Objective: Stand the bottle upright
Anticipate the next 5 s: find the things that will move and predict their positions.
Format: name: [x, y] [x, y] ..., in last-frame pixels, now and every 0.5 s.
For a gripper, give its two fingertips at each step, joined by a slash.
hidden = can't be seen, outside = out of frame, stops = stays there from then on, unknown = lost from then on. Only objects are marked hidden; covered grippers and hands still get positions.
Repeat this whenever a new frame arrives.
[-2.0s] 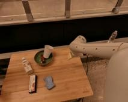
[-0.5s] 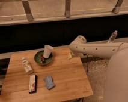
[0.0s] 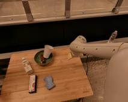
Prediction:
robot's right gripper: [68, 59]/[80, 55] [64, 55]/[75, 49] [50, 54]/[60, 46] [43, 57]/[52, 47] [42, 57]/[51, 47] [38, 55]/[46, 45] [23, 53]/[30, 42] [12, 57]/[21, 46] [13, 57]/[22, 46] [18, 62]/[27, 52] [15, 63]/[25, 53]

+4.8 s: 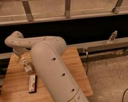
white plastic bottle: [28, 66] hidden hidden [28, 66] [28, 66] hidden hidden hidden hidden hidden [33, 60]
robot's right gripper: [17, 63]/[27, 53] [14, 64]/[23, 54] [14, 64]/[23, 55] [19, 66]/[29, 57] [18, 67]/[28, 59] [18, 67]/[27, 59] [17, 67]/[26, 59] [20, 65]/[24, 62] [21, 63]/[22, 62] [24, 59]/[24, 58] [25, 56]/[26, 55]

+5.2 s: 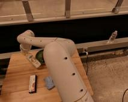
white plastic bottle: [33, 60] [30, 55] [26, 56] [24, 55] [24, 55] [24, 56] [25, 56] [25, 57] stops
robot's right gripper: [24, 54]/[25, 53] [20, 49]/[21, 48] [17, 47]/[18, 46] [16, 46]/[17, 45] [16, 46]/[16, 45] [16, 46]/[17, 45] [18, 46]/[18, 46] [19, 48]/[20, 47] [15, 50]/[23, 45] [13, 51]/[25, 44] [14, 51]/[25, 44]

